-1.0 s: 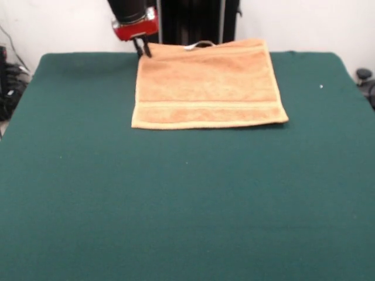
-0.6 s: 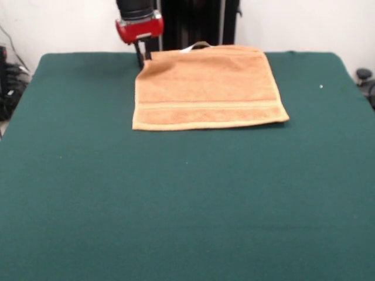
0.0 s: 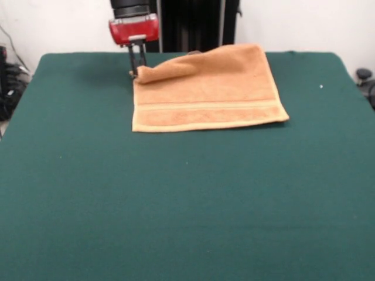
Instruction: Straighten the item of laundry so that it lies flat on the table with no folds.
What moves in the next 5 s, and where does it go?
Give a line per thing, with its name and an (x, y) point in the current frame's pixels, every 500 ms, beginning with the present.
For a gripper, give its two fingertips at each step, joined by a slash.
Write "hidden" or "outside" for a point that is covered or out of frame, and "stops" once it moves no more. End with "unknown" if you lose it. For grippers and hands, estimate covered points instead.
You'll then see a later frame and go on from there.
orange towel: (207, 89) (196, 88) (186, 89) (186, 89) (186, 90) (186, 90) (185, 90) (186, 89) (198, 71) (198, 53) (196, 66)
gripper: (142, 73)/(142, 73) (120, 73)/(120, 73) (109, 72)/(109, 72) (112, 78)/(112, 78) (115, 80)/(115, 80) (124, 81)/(124, 81) (110, 85)/(110, 85) (121, 79)/(121, 79) (164, 31)/(164, 31) (183, 2)/(183, 2) (166, 36)/(166, 36)

